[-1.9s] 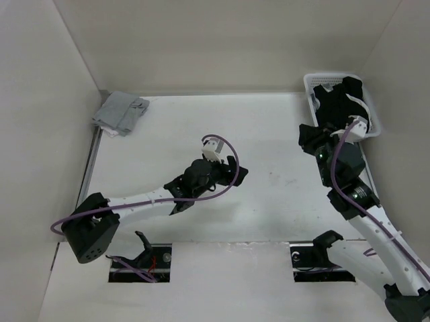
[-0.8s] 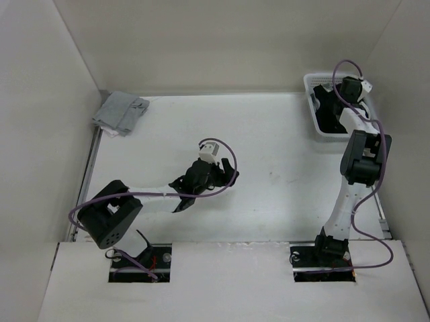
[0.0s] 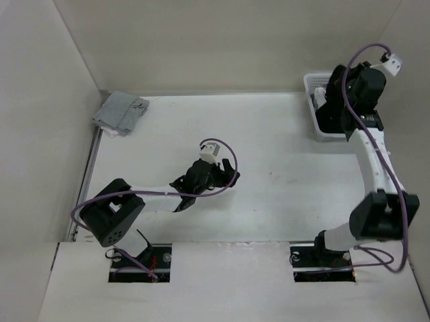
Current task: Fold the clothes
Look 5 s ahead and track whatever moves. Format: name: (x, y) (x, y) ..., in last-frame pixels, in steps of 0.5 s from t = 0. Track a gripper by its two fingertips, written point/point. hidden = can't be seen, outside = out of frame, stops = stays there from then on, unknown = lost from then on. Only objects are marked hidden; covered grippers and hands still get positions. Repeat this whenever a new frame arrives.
black tank top: (338, 101) (270, 147) (235, 166) (228, 169) (228, 169) (223, 165) (200, 161) (200, 155) (213, 154) (214, 150) (205, 153)
robot's left gripper: (225, 171)/(239, 173) (191, 148)/(204, 144) (172, 164)/(184, 158) (191, 172)/(203, 169) (206, 179)/(215, 177) (212, 176)/(214, 176) (171, 129)/(172, 129) (166, 111)/(168, 111) (189, 76)/(190, 75) (180, 128)/(182, 127) (186, 101)/(187, 101)
robot's right gripper: (345, 68)/(345, 68) (310, 72)/(310, 72) (233, 125)/(241, 127) (235, 149)/(240, 150) (244, 163)/(258, 164) (251, 165)/(251, 165) (273, 153)/(273, 153) (250, 180)/(250, 180) (261, 142)/(261, 142) (271, 177)/(271, 177) (270, 164)/(270, 164)

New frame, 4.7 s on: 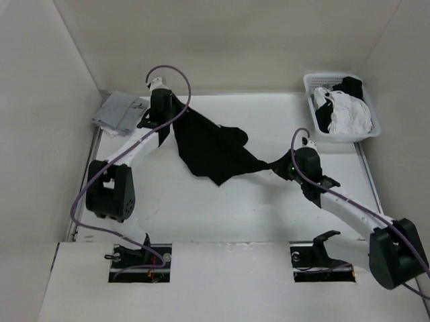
black tank top: (212, 148) (202, 156) (192, 164) (206, 161) (212, 162) stops
robot's left gripper: (184, 107)/(186, 106) (180, 105)/(181, 104) (178, 117)/(180, 116) (183, 122)/(192, 119) (176, 184)/(180, 183) (162, 187)/(166, 184) (166, 180)/(168, 178) (169, 192)/(176, 186) (183, 192)/(187, 188) (179, 184)/(185, 180) (176, 182)/(181, 178)

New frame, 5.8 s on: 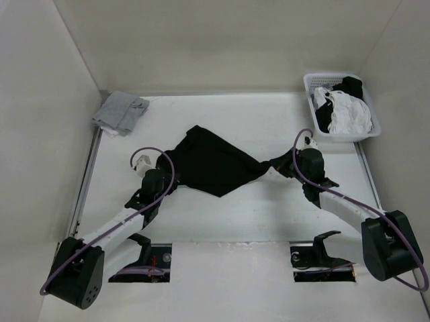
black tank top: (212, 162) (212, 162) (212, 162) (212, 161) (218, 148) (221, 148) (209, 180) (208, 179) (212, 181) (218, 183) (216, 175)
robot's left gripper: (176, 176)/(179, 174) (176, 184)/(180, 181) (177, 184)/(180, 181) (179, 178)/(180, 177) (182, 105)/(183, 104) (140, 128)/(141, 127) (149, 159)/(149, 158) (155, 154)/(155, 153) (147, 148)/(148, 147) (145, 146)/(146, 145) (151, 158)/(151, 157)
robot's right gripper: (270, 161)/(270, 161) (270, 161)/(270, 161) (269, 161)/(269, 161) (268, 161)/(268, 161) (273, 106)/(273, 106) (255, 193)/(260, 195) (237, 202)/(247, 203) (239, 181)/(239, 181) (258, 164)/(258, 164) (257, 162)/(257, 162) (249, 141)/(252, 142)

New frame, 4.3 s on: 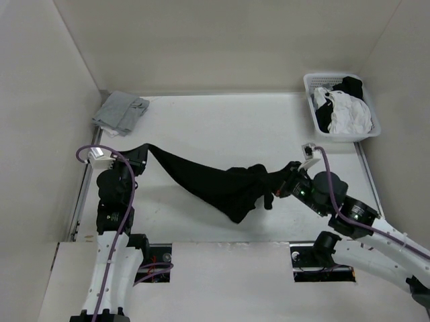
black tank top: (218, 186) (217, 178) (215, 172) (215, 172) (215, 172) (222, 164) (237, 138) (210, 140) (217, 94) (217, 70) (213, 141)
robot's left gripper: (145, 145)/(146, 144) (147, 150)/(148, 148) (155, 161)/(155, 160) (157, 163)/(158, 162) (158, 163)/(159, 162) (160, 150)/(160, 149) (81, 107)/(82, 106) (116, 76)/(117, 74) (113, 30)/(115, 28) (124, 58)/(125, 57) (137, 155)/(138, 154)
robot's right gripper: (259, 174)/(259, 174) (249, 144)/(251, 145) (242, 186)/(244, 186) (239, 195)/(246, 195) (236, 193)/(239, 193) (250, 173)/(250, 173) (350, 103)/(350, 103) (291, 50)/(291, 50) (284, 12)/(284, 12) (290, 65)/(290, 65) (260, 191)/(260, 191)

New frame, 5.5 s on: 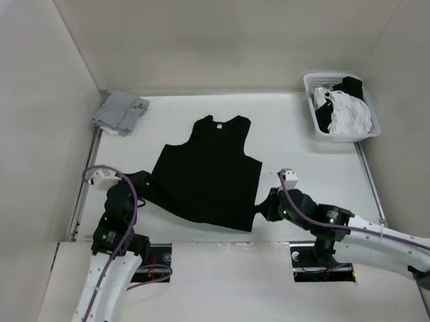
black tank top: (208, 176) (213, 157) (217, 146) (217, 146) (217, 146) (217, 146) (215, 151) (208, 175) (211, 201) (215, 169) (216, 157)
robot's left gripper: (142, 172)/(143, 171) (160, 115)/(161, 114) (165, 123)/(169, 118) (156, 179)/(163, 171) (160, 170)/(163, 165) (162, 168)/(163, 167) (160, 161)/(161, 160) (120, 143)/(121, 143) (144, 157)/(145, 156) (160, 130)/(160, 129) (157, 145)/(157, 144)
robot's right gripper: (257, 206)/(257, 206) (267, 128)/(267, 128) (261, 116)/(268, 120) (251, 169)/(252, 169) (260, 179)/(266, 181) (261, 176)/(270, 181) (264, 175)/(264, 175) (298, 157)/(298, 157) (278, 154)/(278, 154) (265, 122)/(265, 122) (272, 148)/(272, 148)

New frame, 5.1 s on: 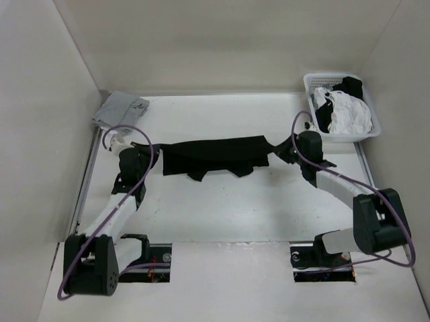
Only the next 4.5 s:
black tank top: (216, 156) (216, 166) (217, 167) (224, 168) (232, 168) (222, 168) stops
robot's left gripper: (157, 145)/(157, 144) (154, 185)/(157, 181) (175, 174)/(178, 171) (184, 169)/(187, 166) (186, 165)/(189, 163) (171, 160)/(174, 157) (198, 166)/(200, 164) (169, 172)/(178, 165) (156, 181)/(167, 171) (162, 180)/(174, 171)
robot's right gripper: (272, 148)/(272, 148) (271, 176)/(276, 180) (262, 160)/(268, 165) (269, 163)/(269, 163) (249, 147)/(249, 147) (197, 153)/(207, 154) (233, 164)/(233, 164) (264, 163)/(274, 166) (276, 160)/(286, 165) (274, 161)/(284, 167)

